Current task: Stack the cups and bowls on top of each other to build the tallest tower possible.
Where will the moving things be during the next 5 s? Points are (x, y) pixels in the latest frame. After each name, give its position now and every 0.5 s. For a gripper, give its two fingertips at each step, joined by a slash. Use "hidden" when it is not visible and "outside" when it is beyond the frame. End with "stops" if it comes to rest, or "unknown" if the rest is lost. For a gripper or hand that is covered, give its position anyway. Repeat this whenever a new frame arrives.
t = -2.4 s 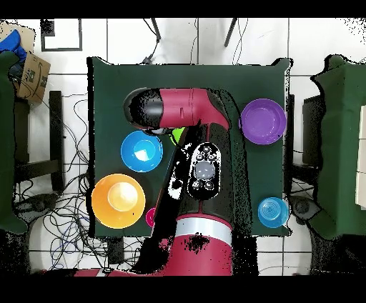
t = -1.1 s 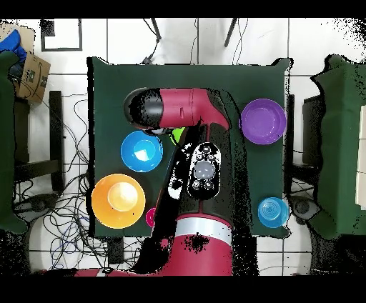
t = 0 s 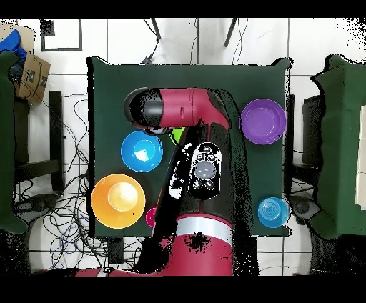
green bowl: (193, 127) (194, 128) (195, 128) (196, 128) (196, 128) (194, 132) (192, 134) (192, 134) (192, 132) (192, 128) (192, 129)
gripper: (178, 114)/(178, 114) (179, 113)/(179, 113) (182, 113)/(182, 113) (183, 112)/(183, 112) (182, 112)/(182, 112) (177, 110)/(186, 115) (175, 111)/(186, 117) (175, 111)/(185, 117) (175, 111)/(185, 117) (178, 114)/(180, 114) (181, 113)/(181, 113)

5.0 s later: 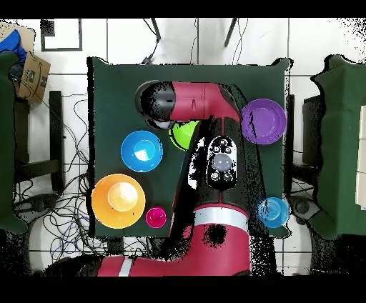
green bowl: (192, 129) (192, 128) (192, 128) (194, 120) (196, 114) (196, 113) (195, 117) (194, 122) (193, 126) (193, 133) (194, 138)
gripper: (181, 113)/(181, 113) (181, 113)/(181, 113) (181, 112)/(181, 112) (181, 105)/(181, 105) (182, 100)/(182, 100) (182, 101)/(182, 101) (182, 105)/(182, 105) (182, 107)/(182, 107) (182, 111)/(182, 111) (182, 117)/(182, 117) (182, 125)/(182, 125)

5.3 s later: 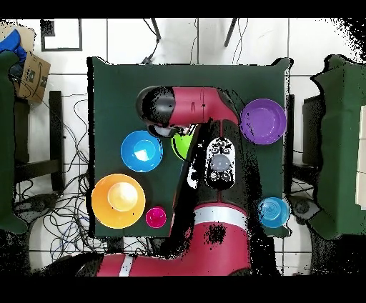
green bowl: (194, 140) (194, 139) (196, 136) (199, 124) (198, 112) (194, 111) (190, 113) (190, 116) (189, 123) (188, 129) (188, 132)
gripper: (182, 126)/(182, 126) (181, 125)/(181, 125) (183, 124)/(183, 124) (184, 110)/(184, 110) (183, 98)/(183, 98) (178, 99)/(178, 99) (174, 104)/(174, 104) (174, 106)/(174, 106) (174, 114)/(174, 114) (173, 119)/(173, 119) (173, 120)/(173, 120)

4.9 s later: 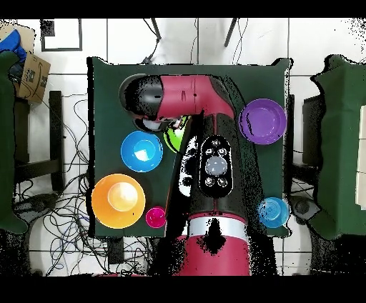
green bowl: (188, 132) (188, 129) (189, 128) (192, 129) (196, 129) (197, 126) (197, 124) (197, 125) (197, 125) (195, 125) (194, 122)
gripper: (173, 120)/(173, 120) (173, 117)/(173, 117) (174, 115)/(174, 115) (178, 117)/(178, 117) (184, 117)/(184, 117) (184, 113)/(184, 113) (184, 112)/(184, 112) (184, 113)/(184, 113) (184, 113)/(184, 113) (182, 113)/(182, 113) (182, 109)/(182, 109)

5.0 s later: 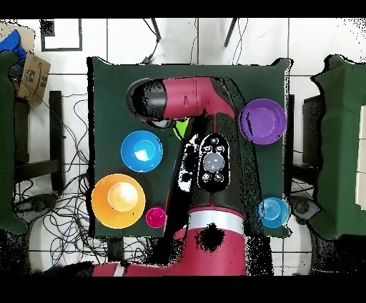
gripper: (182, 109)/(182, 109) (181, 107)/(181, 107) (183, 108)/(183, 108) (180, 108)/(184, 109) (176, 108)/(187, 112) (176, 108)/(187, 113) (176, 108)/(187, 113) (177, 109)/(188, 114) (177, 113)/(188, 118) (175, 109)/(186, 114) (175, 109)/(186, 114)

